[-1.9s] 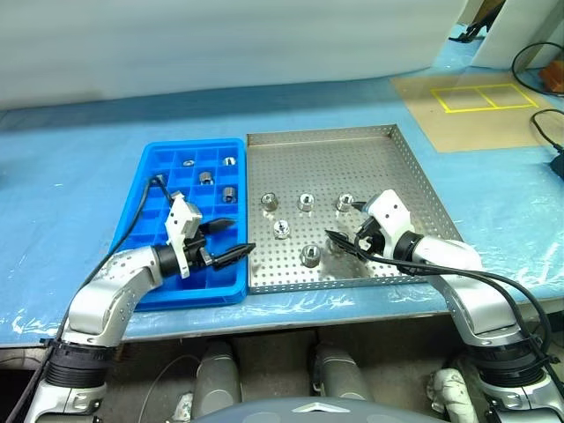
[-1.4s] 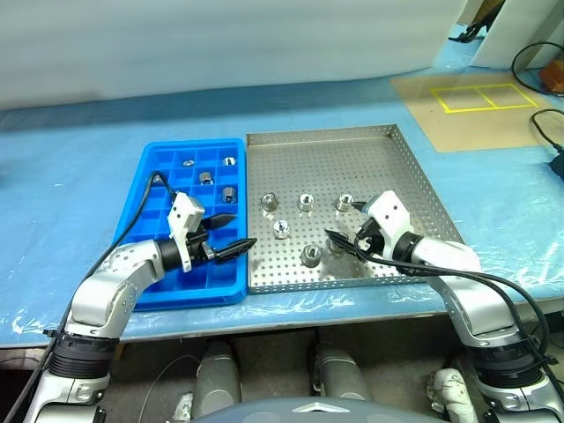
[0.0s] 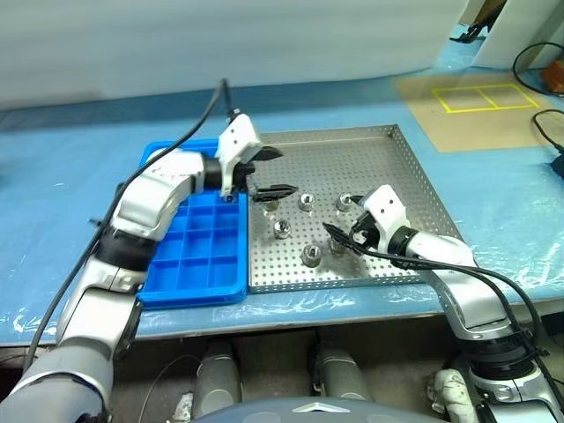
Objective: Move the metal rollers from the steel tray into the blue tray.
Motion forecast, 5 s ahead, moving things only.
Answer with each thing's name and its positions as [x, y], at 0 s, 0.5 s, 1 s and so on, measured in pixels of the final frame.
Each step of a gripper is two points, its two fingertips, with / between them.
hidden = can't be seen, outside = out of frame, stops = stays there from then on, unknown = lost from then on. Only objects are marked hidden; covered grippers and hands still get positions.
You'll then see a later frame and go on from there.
metal roller: [281, 229] [280, 229] [279, 230] [279, 230] [279, 229] [277, 231] [261, 206] [207, 195] [184, 203] [165, 212] [162, 212]
metal roller: [310, 256] [309, 256] [308, 256] [308, 256] [307, 256] [306, 257] [304, 257] [309, 258] [317, 258] stops
metal roller: [306, 202] [304, 202] [303, 202] [303, 203] [302, 203] [301, 203] [299, 201] hidden hidden hidden [320, 201]
metal roller: [337, 243] [337, 243] [337, 243] [337, 241] [340, 238] [339, 238] [337, 237] [343, 237] [351, 240] [356, 241] [356, 240]
metal roller: [270, 202] hidden hidden hidden hidden hidden [262, 203] [267, 202] [276, 201] [283, 200] [283, 199]
left gripper: [299, 189]/[284, 155] [291, 214]/[285, 182] [282, 239]/[286, 209] [279, 254]/[287, 226] [283, 246]/[289, 226] [282, 245]/[288, 227] [270, 217]/[269, 198] [221, 201]/[212, 185] [202, 204]/[185, 192] [189, 209]/[163, 196] [245, 185]/[224, 163]
right gripper: [323, 223]/[350, 197] [326, 225]/[355, 202] [330, 228]/[361, 206] [333, 223]/[366, 204] [333, 215]/[367, 196] [333, 211]/[368, 191] [303, 206]/[333, 180] [272, 193]/[295, 162] [264, 203]/[282, 170] [259, 211]/[274, 178] [283, 200]/[303, 168]

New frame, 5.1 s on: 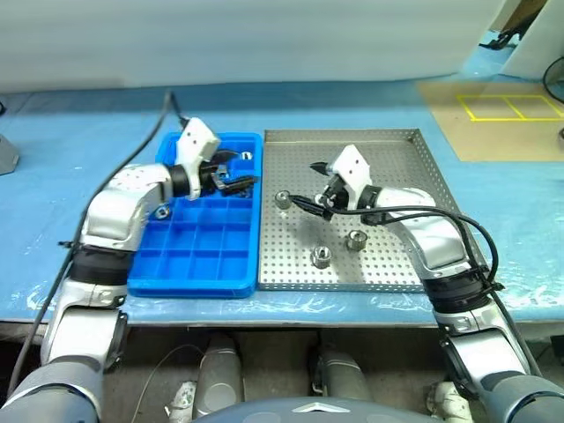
metal roller: [162, 211] [142, 225] [137, 228] [135, 231] [131, 234] [128, 236] hidden [167, 211] [167, 211] [167, 212] hidden
metal roller: [321, 256] [307, 256] [302, 254] [302, 250] [296, 238] [260, 213] [191, 212] [150, 241] [143, 256] hidden [158, 256]
metal roller: [320, 201] [303, 200] [297, 200] [297, 200] hidden [292, 200] [304, 201] hidden hidden hidden [328, 203]
metal roller: [356, 240] [339, 235] [334, 233] [333, 234] [331, 233] [330, 233] [344, 237] [358, 243] [360, 243] stops
metal roller: hidden [340, 200] [335, 199] [333, 199] [330, 199] [327, 197] hidden hidden hidden hidden hidden
metal roller: [283, 199] hidden [258, 202] [258, 202] [257, 204] hidden [270, 201] [285, 200] [287, 201] [286, 201] [292, 198]
left gripper: [258, 179]/[240, 154] [316, 249]/[312, 214] [309, 265]/[309, 232] [309, 268]/[310, 239] [307, 252]/[305, 231] [274, 223]/[267, 204] [207, 217]/[195, 201] [168, 245]/[154, 230] [159, 259]/[147, 245] [171, 254]/[145, 236] [213, 196]/[196, 170]
right gripper: [288, 197]/[310, 166] [341, 202]/[372, 176] [346, 211]/[380, 188] [349, 215]/[384, 192] [346, 213]/[380, 189] [321, 207]/[349, 179] [271, 212]/[288, 179] [258, 220]/[270, 183] [256, 229]/[264, 191] [256, 227]/[264, 189] [285, 213]/[299, 180]

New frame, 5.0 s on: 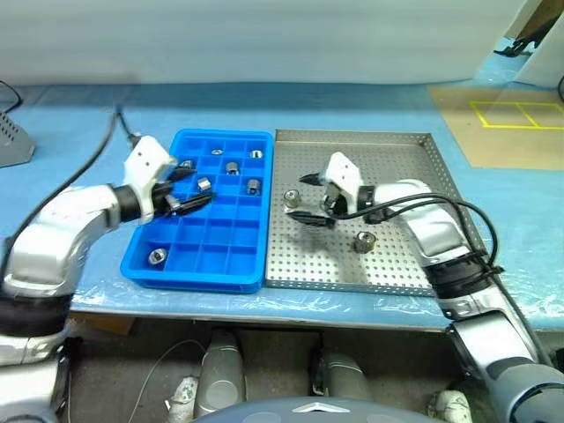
metal roller: hidden hidden hidden [150, 221] [145, 224] [145, 225] [144, 225] [140, 226] hidden [174, 208] [173, 207]
metal roller: [158, 256] hidden hidden hidden [133, 276] [133, 278] [132, 278] hidden [137, 272] [157, 256] [156, 256]
metal roller: [328, 203] [311, 200] [309, 200] [307, 200] [304, 199] [304, 198] [304, 199] [284, 200] [211, 204] [178, 222] [189, 235]
metal roller: [364, 241] [347, 236] [346, 235] [345, 234] [340, 234] [340, 234] [340, 234] [337, 234] [347, 238] [365, 242] [363, 241]
metal roller: [292, 198] [274, 198] [272, 199] [270, 199] hidden hidden hidden hidden [273, 199] [292, 201] [290, 198]
left gripper: [213, 196]/[196, 170] [280, 212]/[268, 189] [301, 204]/[290, 179] [322, 195]/[313, 169] [313, 208]/[310, 188] [314, 210]/[310, 191] [311, 209]/[311, 195] [293, 210]/[289, 191] [225, 211]/[214, 193] [193, 228]/[176, 211] [202, 233]/[182, 213]
right gripper: [285, 213]/[299, 180] [330, 235]/[348, 204] [335, 235]/[356, 206] [339, 234]/[364, 207] [347, 238]/[374, 212] [347, 235]/[375, 210] [344, 233]/[372, 208] [333, 227]/[358, 198] [278, 223]/[290, 187] [259, 233]/[265, 194] [265, 235]/[271, 197]

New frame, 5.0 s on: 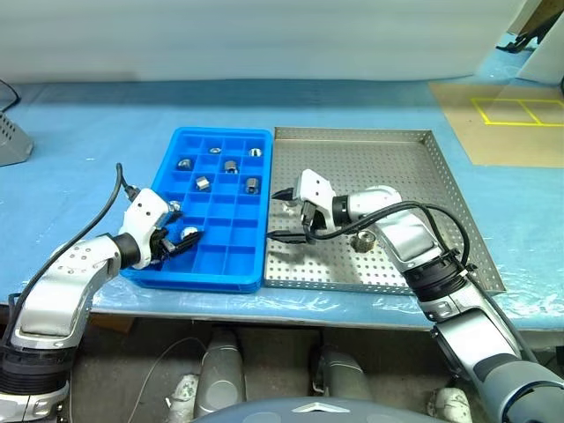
metal roller: [156, 256] [156, 256] hidden hidden hidden hidden [144, 263] [153, 256] [154, 259] [151, 261] [147, 264]
metal roller: [189, 235] hidden hidden hidden hidden [166, 242] [175, 238] [186, 234] [187, 234] [182, 237] [178, 238]
metal roller: [363, 241] [363, 240] [354, 237] [348, 235] [341, 228] [331, 215] [270, 197] [240, 204] [242, 220] [240, 231] [236, 232]
metal roller: [290, 198] [290, 197] [282, 197] [274, 197] [271, 197] [269, 197] [280, 199] hidden hidden [285, 196] [280, 196]
left gripper: [202, 233]/[182, 213] [247, 220]/[227, 193] [272, 229]/[257, 202] [286, 232]/[271, 206] [283, 231]/[269, 205] [267, 225]/[253, 199] [211, 211]/[191, 187] [202, 221]/[180, 197] [213, 220]/[191, 196] [227, 218]/[206, 194] [232, 219]/[212, 195]
right gripper: [265, 235]/[271, 197] [303, 224]/[314, 189] [325, 238]/[337, 207] [333, 245]/[347, 219] [334, 239]/[348, 220] [326, 225]/[338, 207] [264, 209]/[273, 189] [238, 216]/[245, 194] [257, 215]/[265, 190] [289, 198]/[304, 174] [312, 197]/[329, 177]

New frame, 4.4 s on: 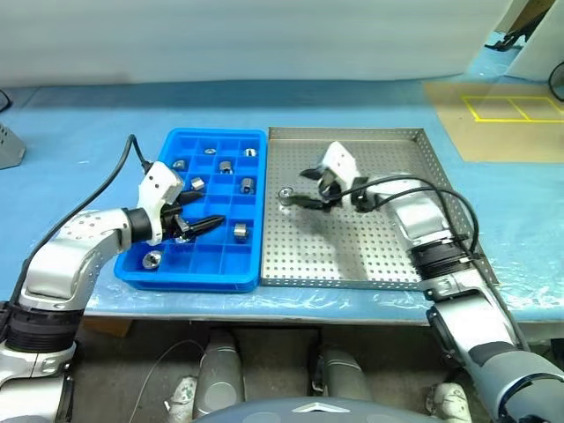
metal roller: hidden hidden hidden hidden hidden [162, 211] [170, 206] [172, 205] [174, 204] hidden hidden
metal roller: [152, 260] [148, 263] [144, 267] [142, 268] [142, 267] [146, 265] [154, 259] [155, 257] [157, 256] [142, 264] [140, 266]
metal roller: [241, 231] [237, 232] [233, 232] [231, 233] [232, 233] [235, 232] [243, 230] [244, 229] [246, 228] [232, 231] [229, 232]
metal roller: hidden hidden [346, 197] [346, 195] [328, 191] [247, 179] [227, 189] [226, 197] [223, 207] [208, 212] [203, 211]
metal roller: [285, 196] [281, 196] [277, 196] [275, 197] [276, 196] [279, 196] hidden hidden [290, 195] [276, 195] [274, 195]
left gripper: [226, 218]/[204, 194] [231, 218]/[211, 195] [237, 219]/[218, 195] [238, 219]/[219, 196] [228, 216]/[208, 193] [184, 209]/[160, 186] [177, 219]/[152, 194] [187, 219]/[162, 195] [208, 212]/[183, 189] [227, 219]/[208, 196] [232, 223]/[214, 201]
right gripper: [284, 198]/[300, 174] [308, 198]/[324, 176] [332, 197]/[348, 179] [341, 194]/[353, 181] [324, 190]/[332, 180] [243, 179]/[250, 167] [223, 190]/[229, 178] [221, 198]/[227, 186] [259, 187]/[267, 167] [279, 197]/[290, 180] [272, 204]/[283, 187]

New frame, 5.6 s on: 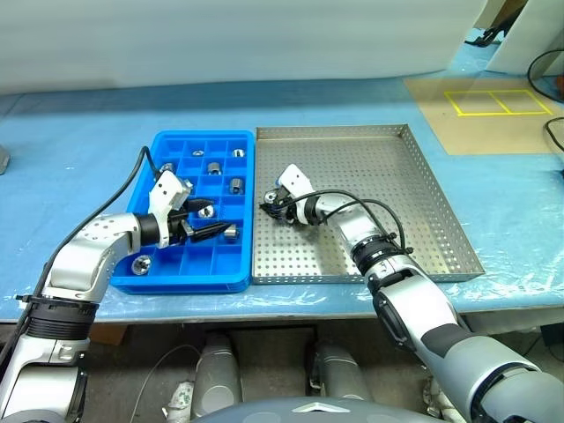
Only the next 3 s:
metal roller: hidden hidden [161, 209] [176, 202] [178, 201] [159, 209] hidden
metal roller: [141, 265] [143, 264] [144, 263] [159, 252] [160, 250] [144, 261] hidden
metal roller: hidden hidden [179, 236] [191, 229] [193, 227] hidden [162, 244]
metal roller: [231, 231] [233, 230] [234, 230] hidden [248, 226] [233, 230] [222, 233]
metal roller: [205, 211] [208, 210] [210, 210] [221, 206] [226, 205] [209, 210] hidden
metal roller: [272, 197] [248, 205] [224, 213] [208, 247] [210, 258] [195, 265] [184, 271]
left gripper: [232, 225]/[214, 202] [201, 232]/[182, 208] [171, 239]/[149, 213] [179, 259]/[153, 234] [197, 242]/[175, 219] [244, 213]/[224, 193] [257, 215]/[239, 194]
right gripper: [260, 206]/[273, 189] [237, 217]/[249, 196] [214, 227]/[224, 202] [199, 263]/[209, 234] [219, 241]/[226, 209] [314, 215]/[334, 194] [325, 208]/[349, 189]

